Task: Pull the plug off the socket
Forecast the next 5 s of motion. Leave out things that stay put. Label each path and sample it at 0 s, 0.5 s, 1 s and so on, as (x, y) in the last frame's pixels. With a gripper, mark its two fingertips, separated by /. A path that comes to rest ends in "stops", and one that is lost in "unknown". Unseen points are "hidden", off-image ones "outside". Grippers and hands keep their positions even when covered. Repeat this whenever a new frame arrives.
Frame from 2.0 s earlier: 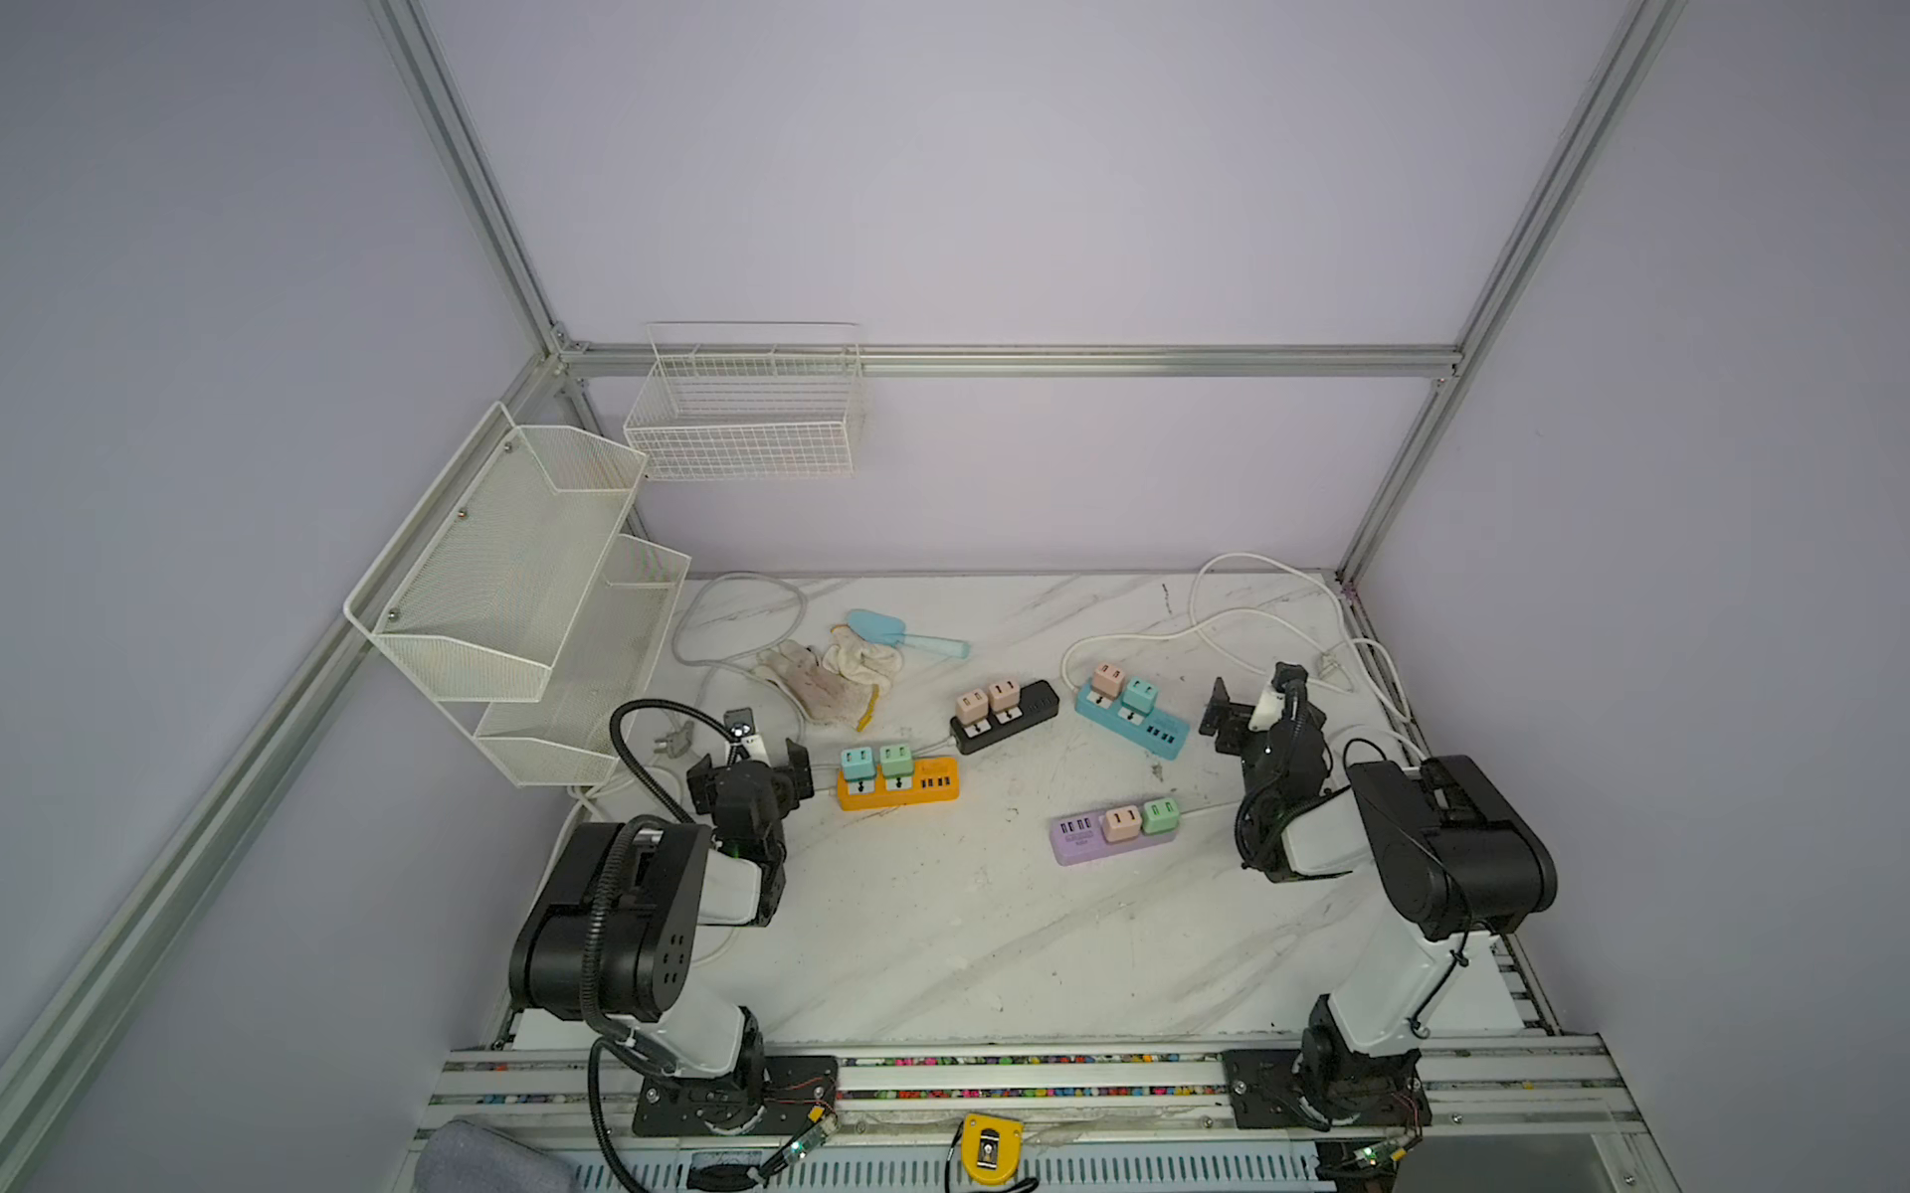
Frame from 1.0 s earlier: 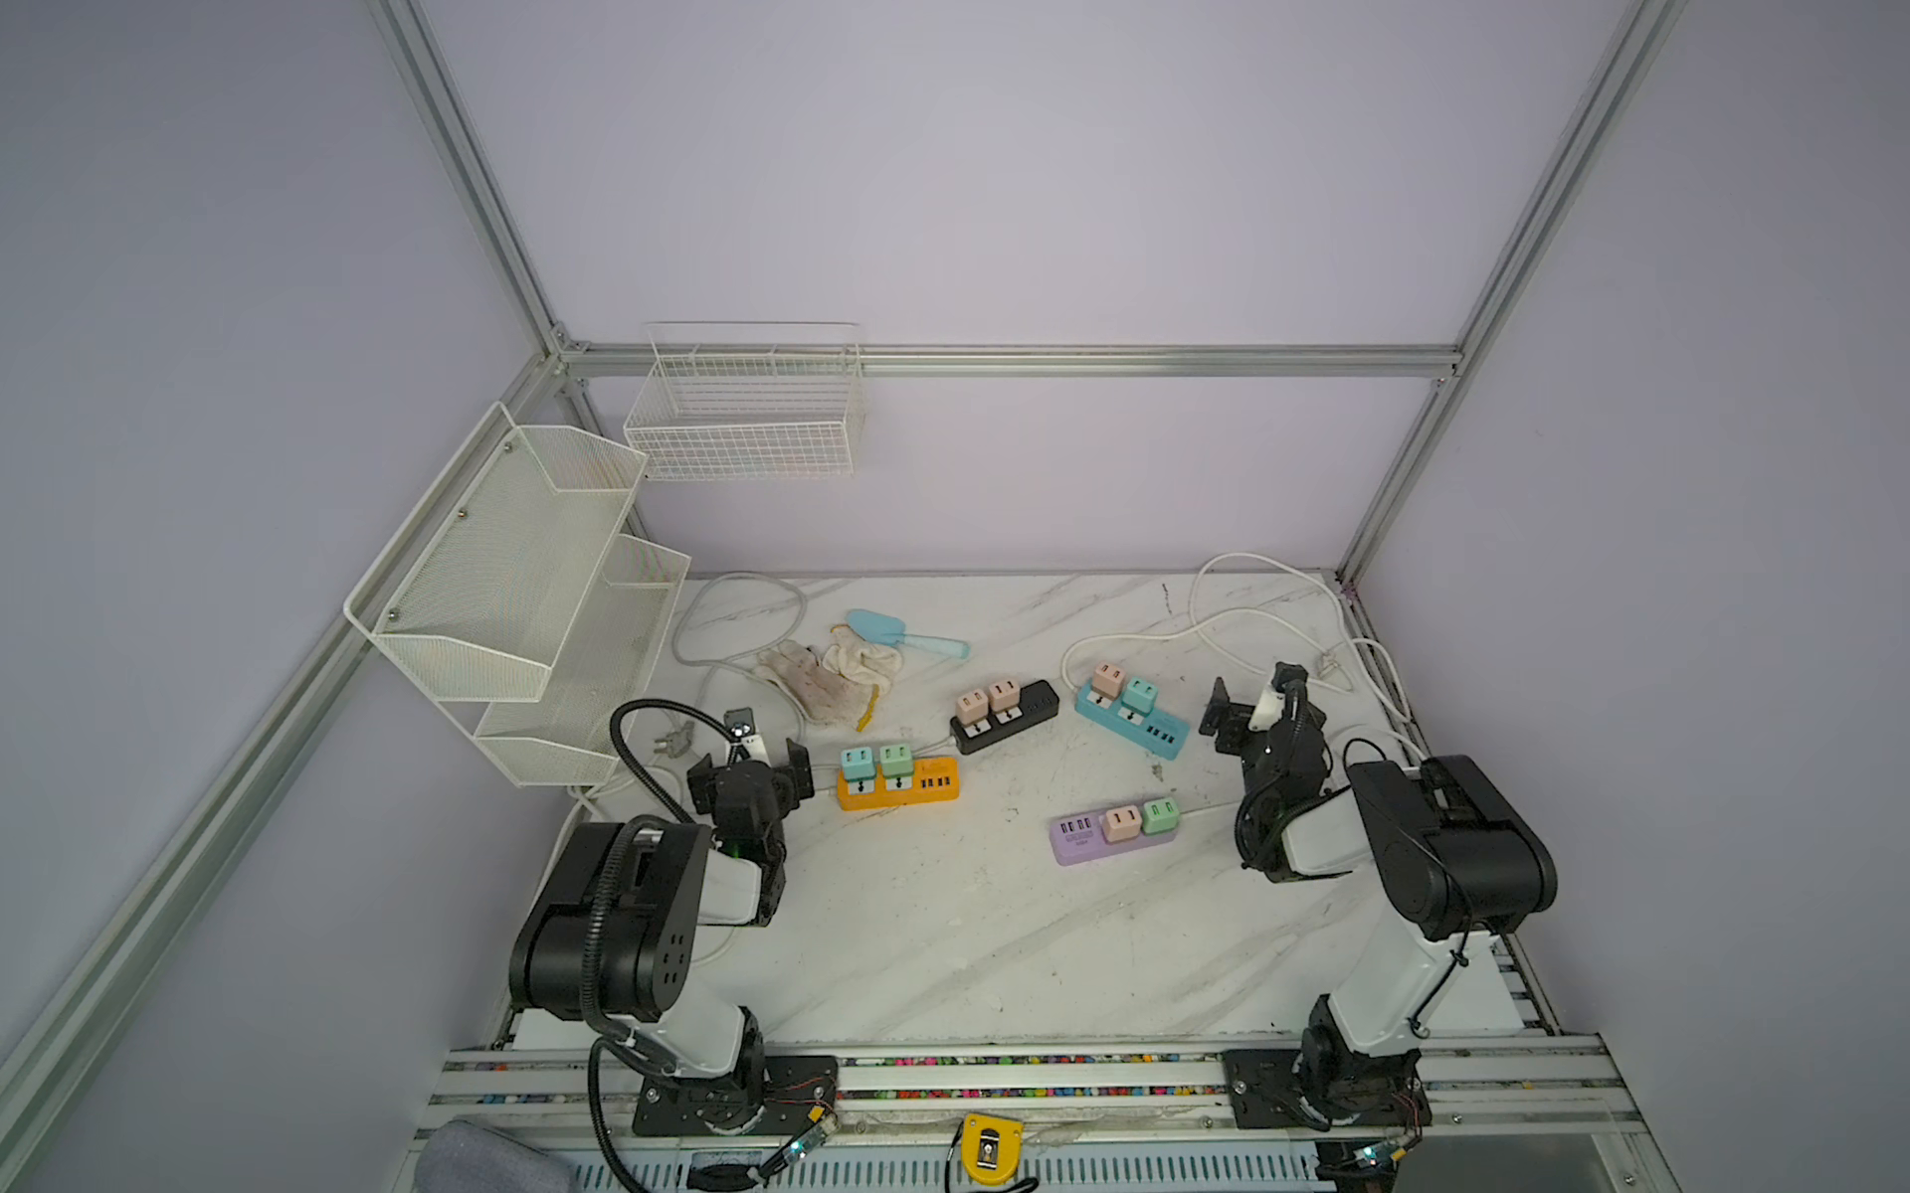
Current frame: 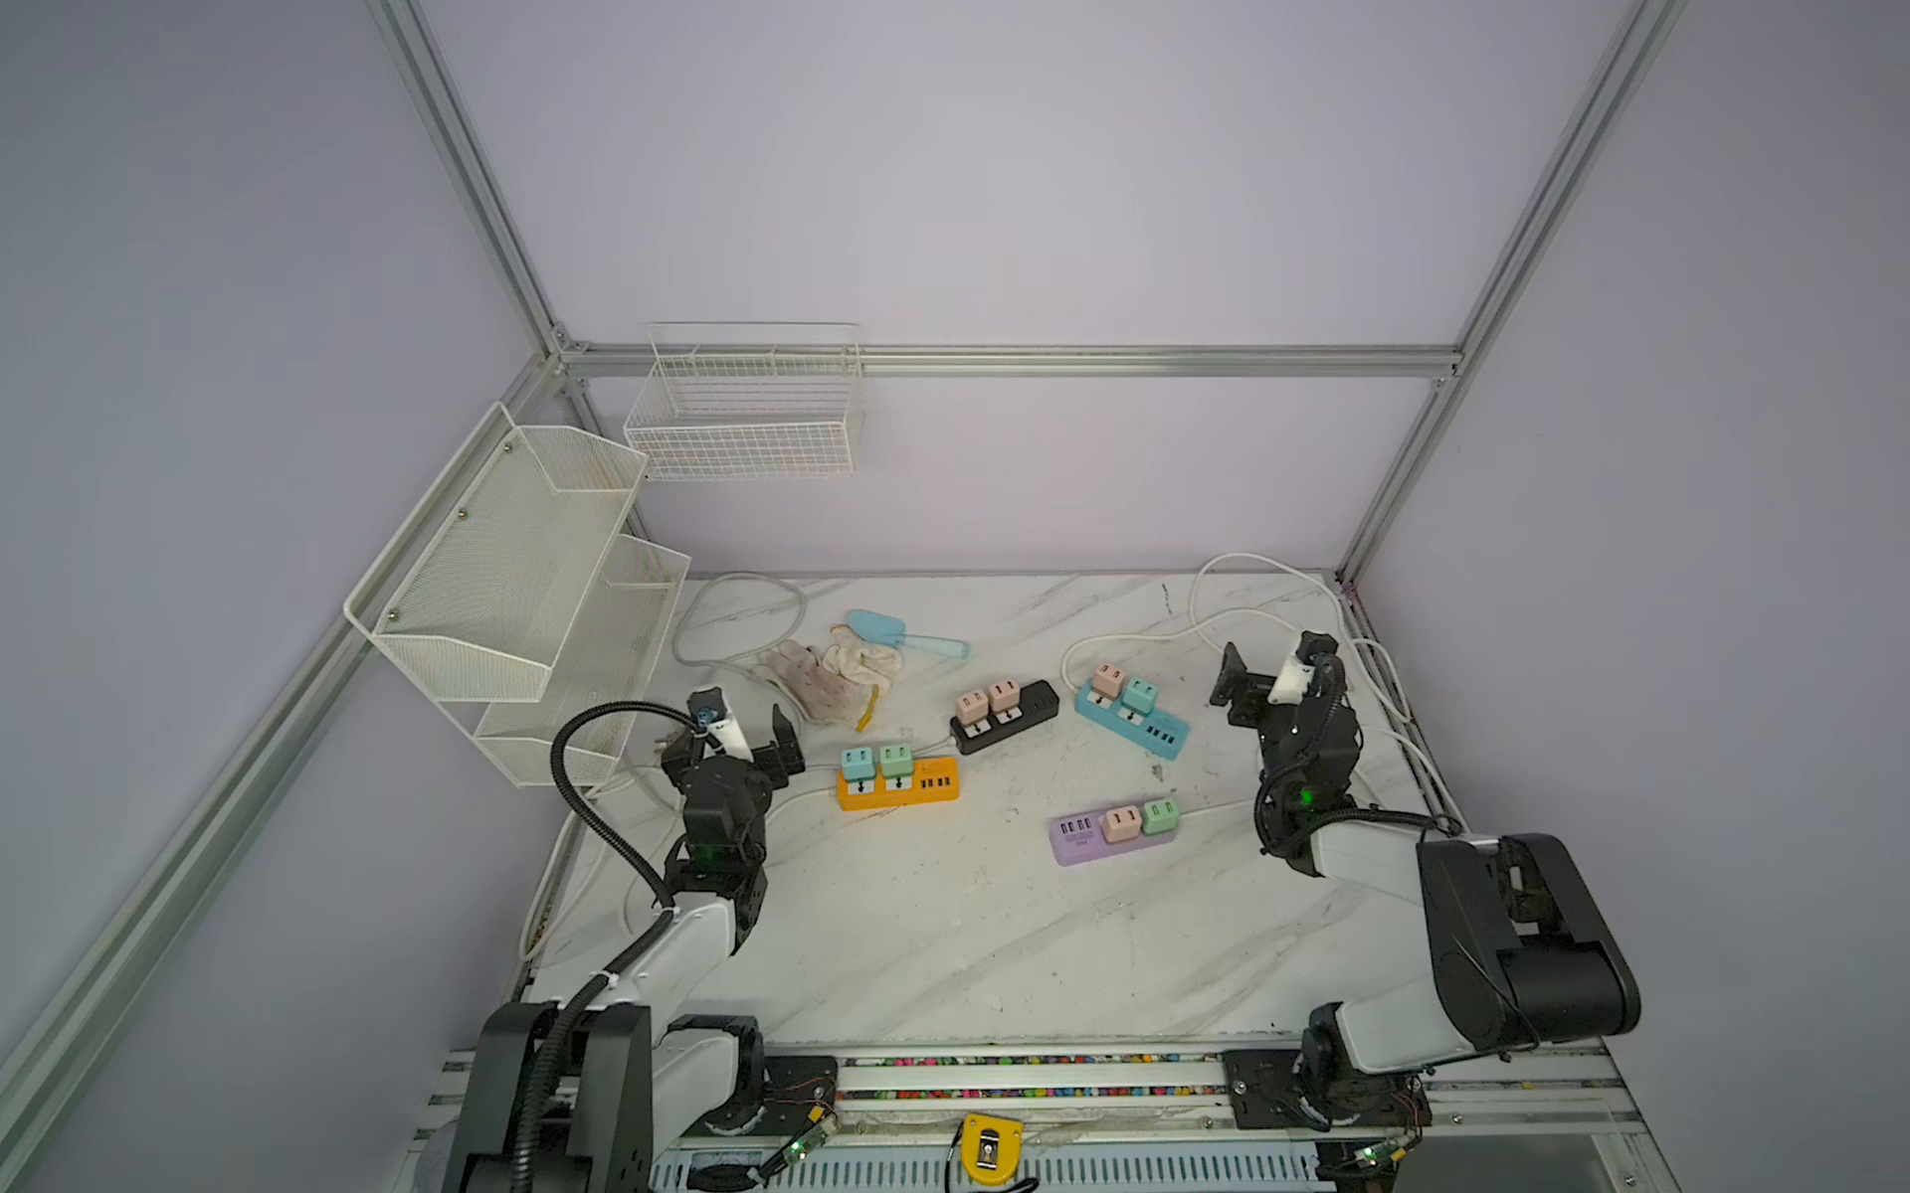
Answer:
purple power strip: (1113, 832) (1113, 832) (1113, 832) (1113, 832) (1113, 832) (1114, 831) (1125, 828) (1156, 820) stops
pink plug: (1122, 823) (1122, 823) (1122, 823) (1122, 823) (1122, 823) (1123, 822) (1135, 819) (1166, 811) stops
green plug: (1161, 814) (1161, 814) (1161, 814) (1161, 814) (1161, 814) (1162, 814) (1172, 810) (1197, 794) stops
robot's left gripper: (698, 726)/(776, 708) (696, 745)/(760, 705) (787, 759)/(839, 725) (913, 812)/(963, 795) (1007, 838)/(1045, 832) (1032, 845)/(1063, 844) (1064, 837)/(1091, 837) (1123, 859)/(1148, 861) (1141, 840)/(1168, 847) (1085, 817)/(1113, 823) (1099, 827)/(1125, 833)
robot's right gripper: (1227, 647)/(1300, 657) (1232, 631)/(1289, 655) (1181, 667)/(1233, 693) (1151, 726)/(1206, 754) (1160, 764)/(1217, 795) (1164, 761)/(1220, 794) (1177, 751)/(1235, 786) (1199, 726)/(1258, 766) (1201, 730)/(1265, 765) (1196, 759)/(1261, 795) (1195, 767)/(1260, 804)

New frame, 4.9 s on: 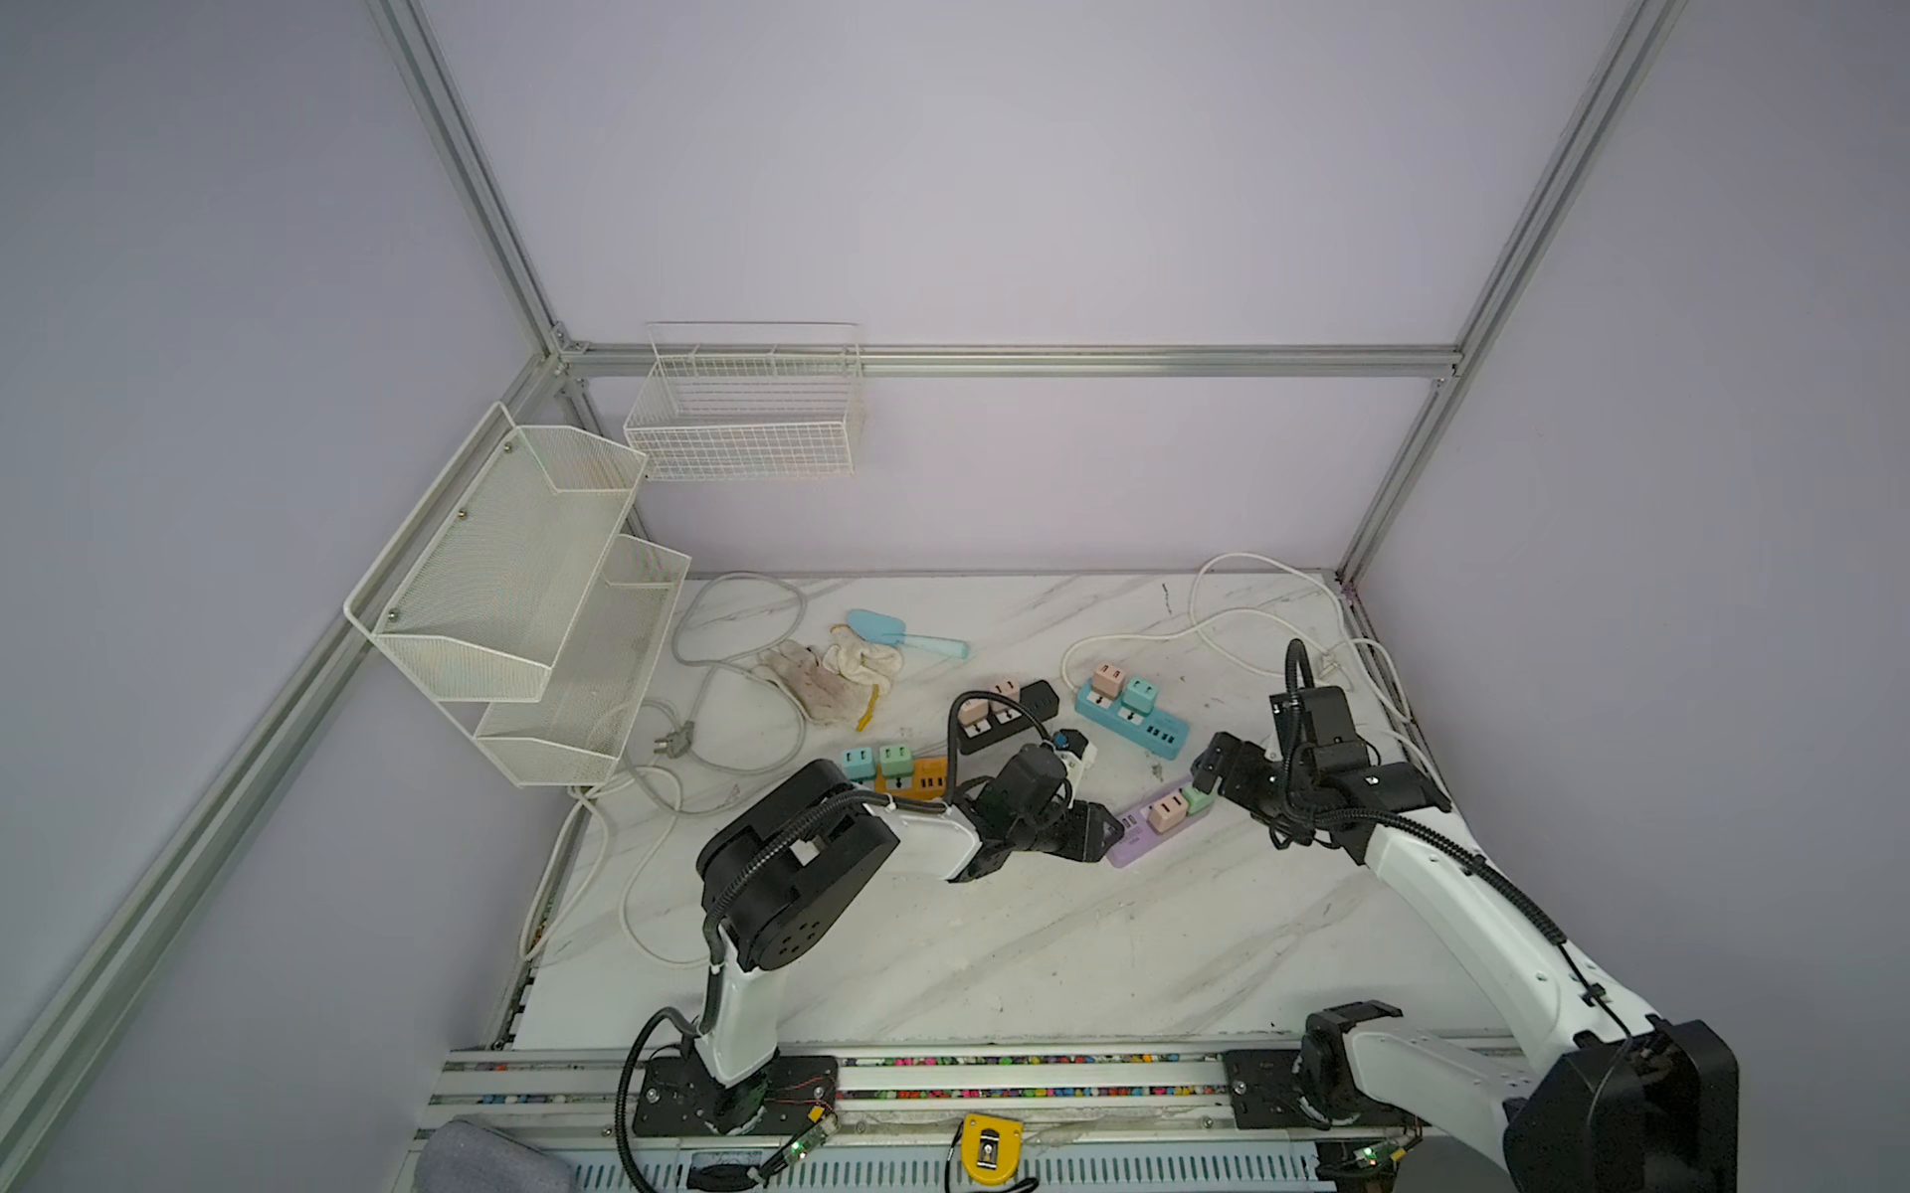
purple power strip: (1158, 820) (1170, 829) (1188, 847) stops
pink plug: (1170, 808) (1179, 817) (1200, 832) (1199, 839) (1197, 841) hidden hidden hidden hidden hidden hidden
robot's left gripper: (1097, 826)/(1124, 832) (1119, 847)/(1143, 852) (1149, 870)/(1170, 874) (1153, 867)/(1172, 870) (1159, 873)/(1178, 876) stops
robot's right gripper: (1195, 766)/(1260, 804) (1199, 755)/(1266, 791) (1205, 778)/(1273, 812) (1188, 815)/(1239, 838) (1183, 828)/(1227, 850) (1182, 834)/(1217, 851) stops

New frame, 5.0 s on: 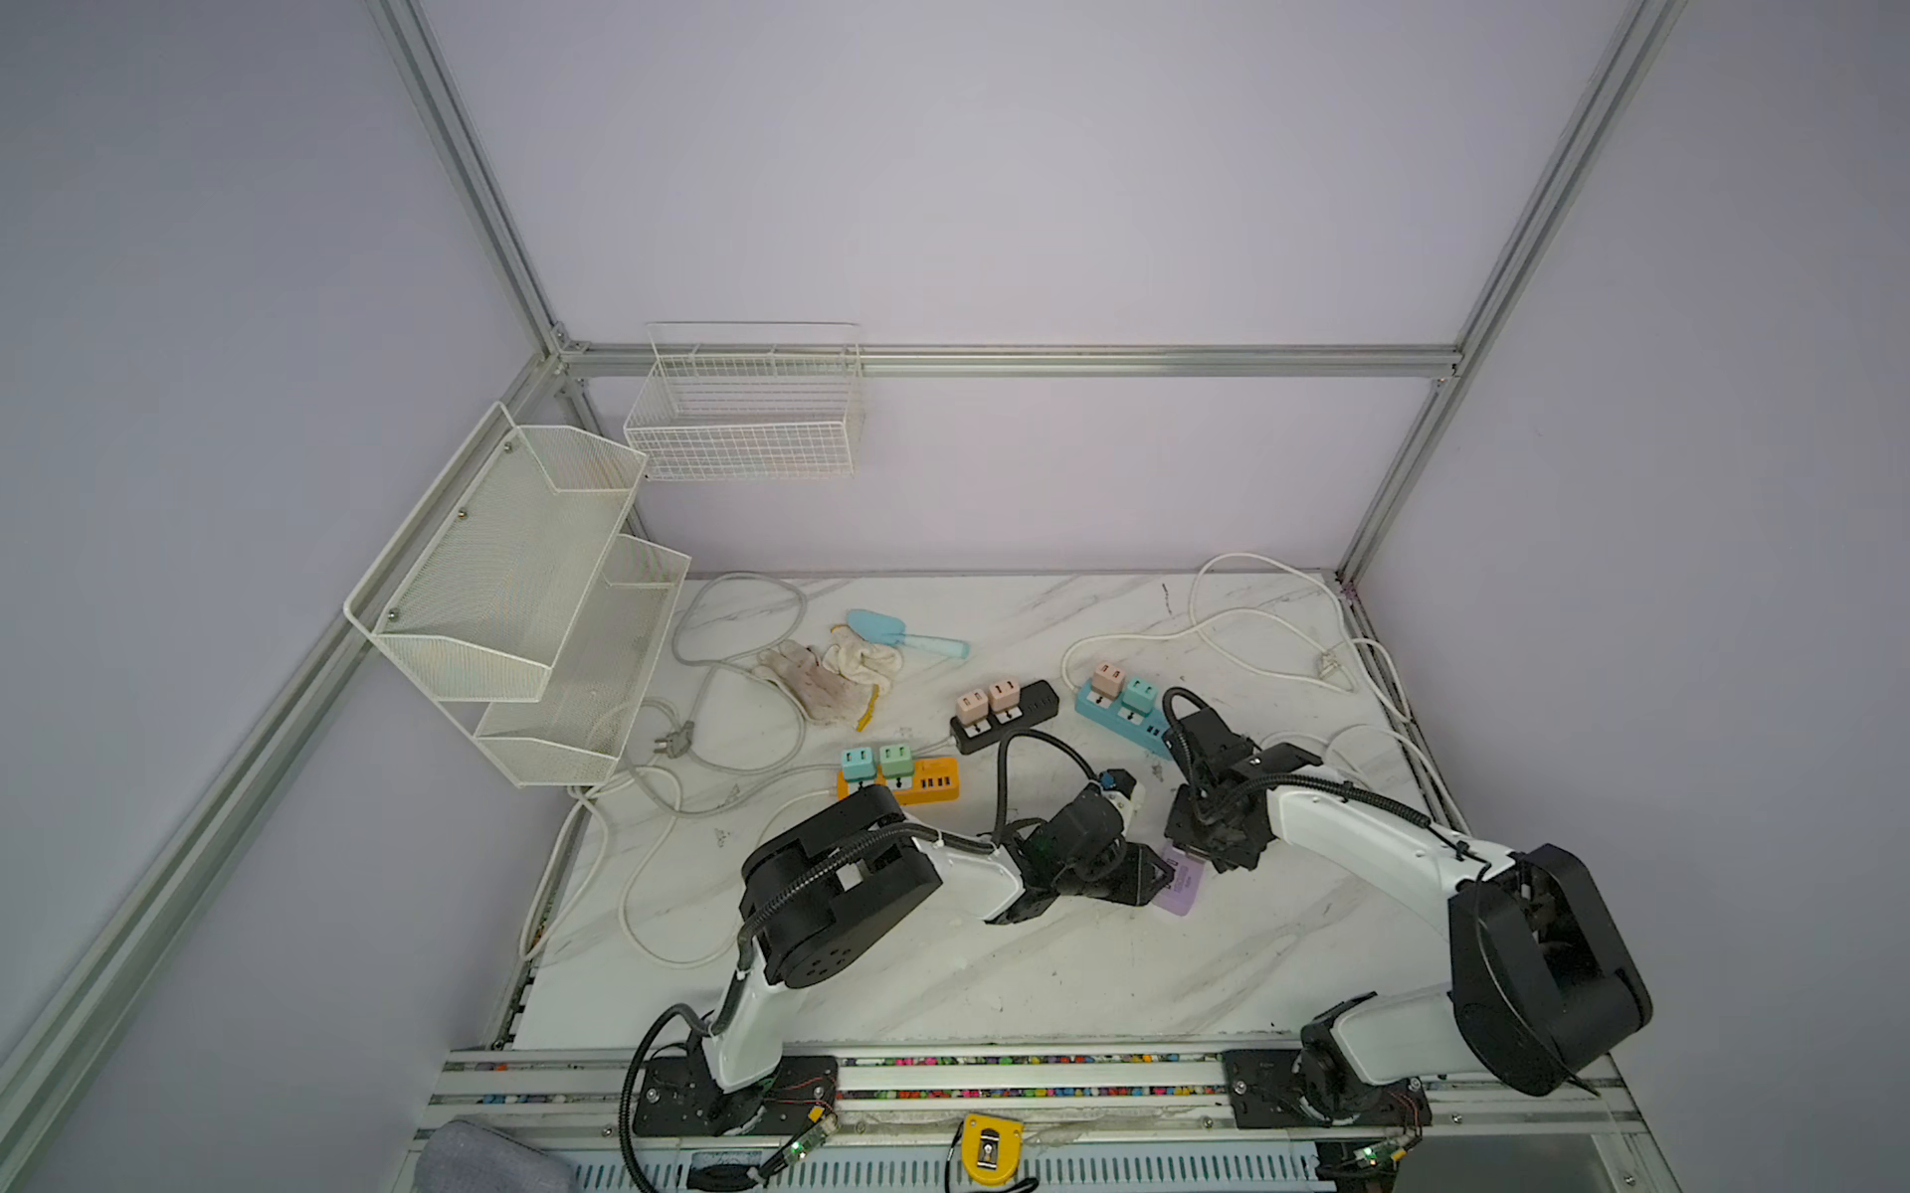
pink plug: hidden hidden hidden hidden hidden hidden (1077, 814) (1054, 841) (1051, 852) stops
robot's left gripper: (1155, 883)/(1169, 885) (1156, 883)/(1170, 885) (1158, 883)/(1171, 885) (1154, 877)/(1171, 880) (1122, 844)/(1146, 848) (1044, 822)/(1073, 825) (975, 822)/(1009, 821) (958, 832)/(992, 827) (965, 843)/(999, 837) stops
robot's right gripper: (1184, 840)/(1206, 849) (1184, 839)/(1206, 847) (1177, 826)/(1199, 836) (1202, 804)/(1224, 816) (1208, 783)/(1230, 793) (1133, 786)/(1151, 794) (1062, 810)/(1079, 815) (1040, 837)/(1057, 843) (1041, 847)/(1057, 853) (1042, 851)/(1068, 860) (1052, 841)/(1095, 855)

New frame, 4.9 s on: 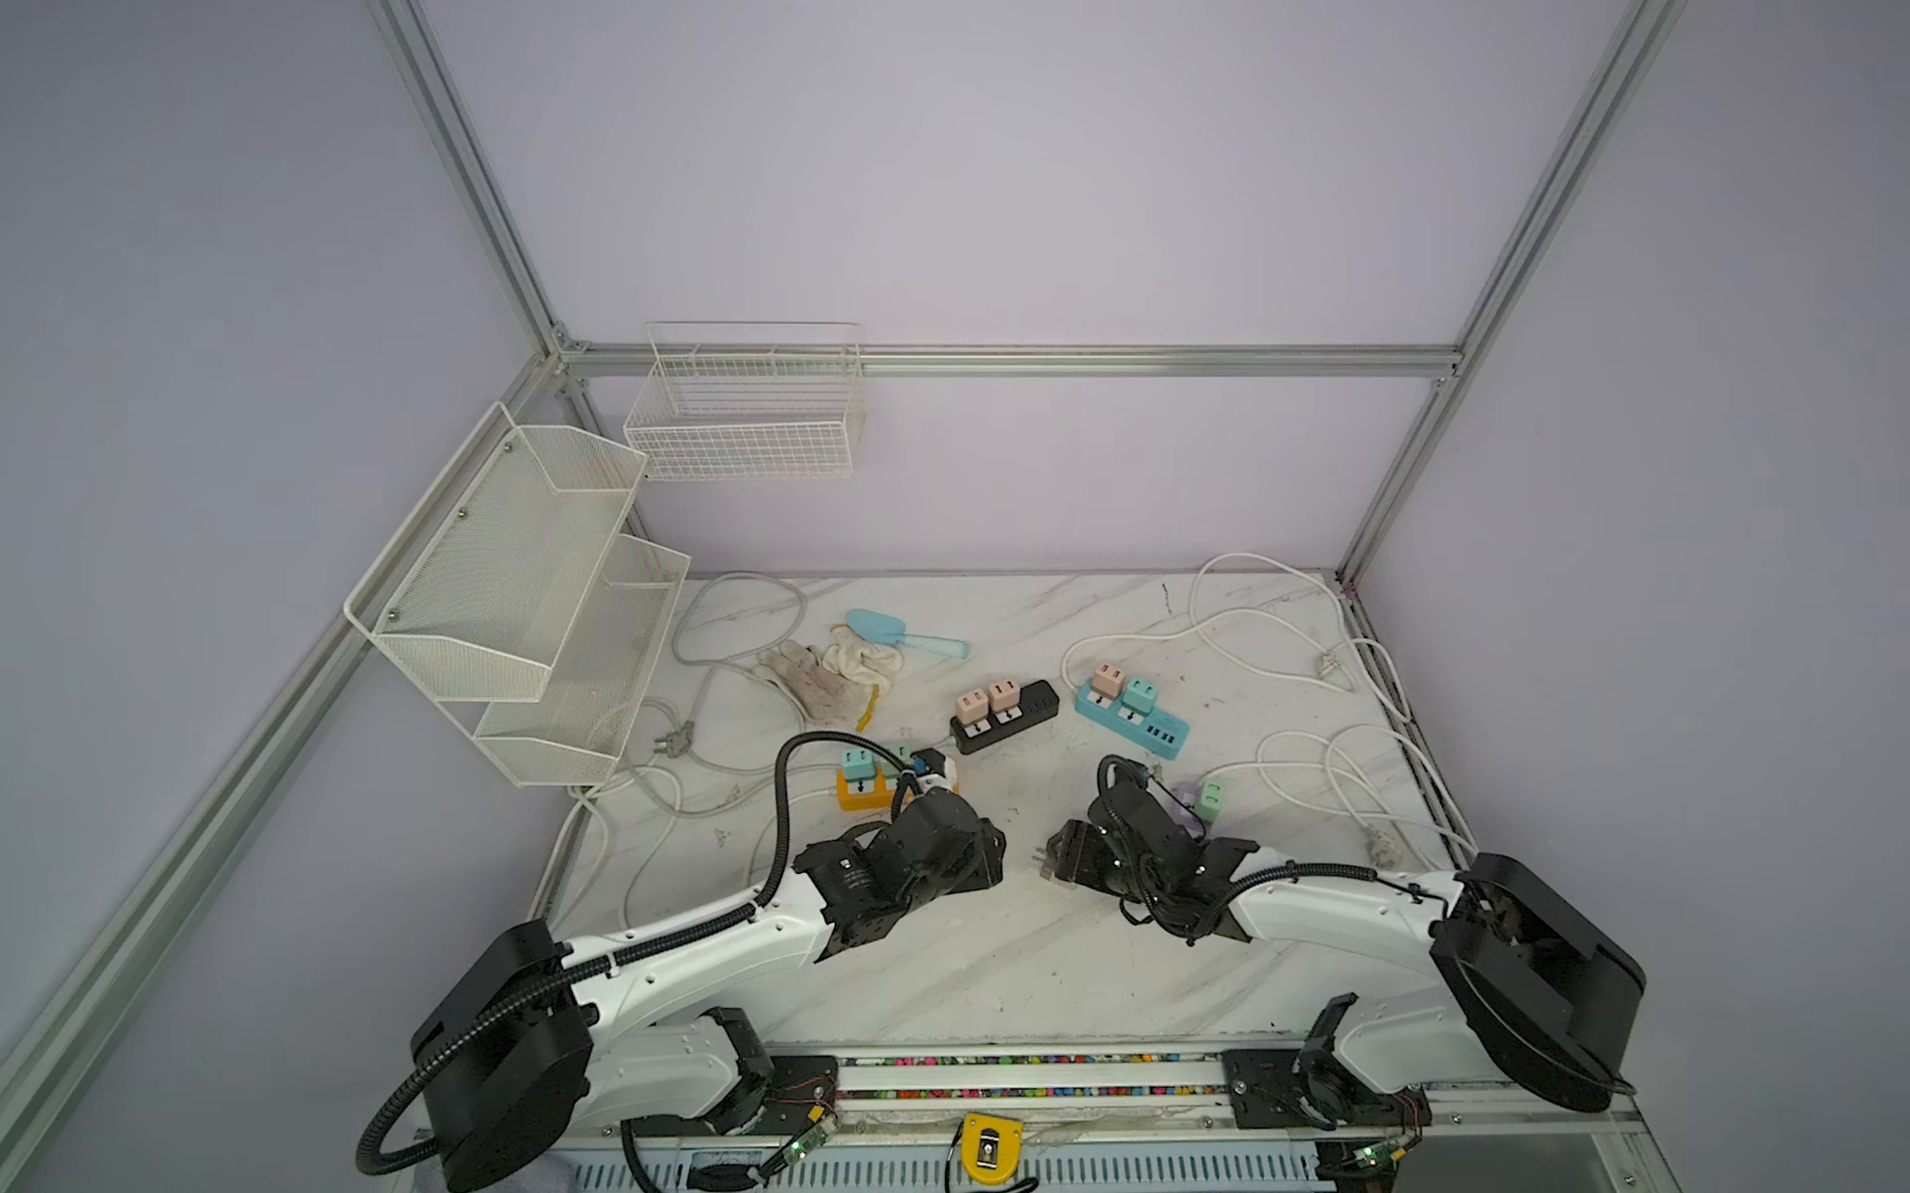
robot's left gripper: (966, 847)/(1004, 840) (994, 851)/(1031, 847) (1073, 841)/(1110, 842) (1104, 844)/(1140, 849) (1145, 854)/(1177, 860) (1159, 860)/(1185, 864) stops
robot's right gripper: (1050, 846)/(1091, 859) (1075, 794)/(1119, 810) (1148, 747)/(1200, 771) (1192, 743)/(1246, 769) (1205, 770)/(1258, 794) (1190, 779)/(1239, 800) (1187, 793)/(1228, 810) (1189, 802)/(1225, 816) stops

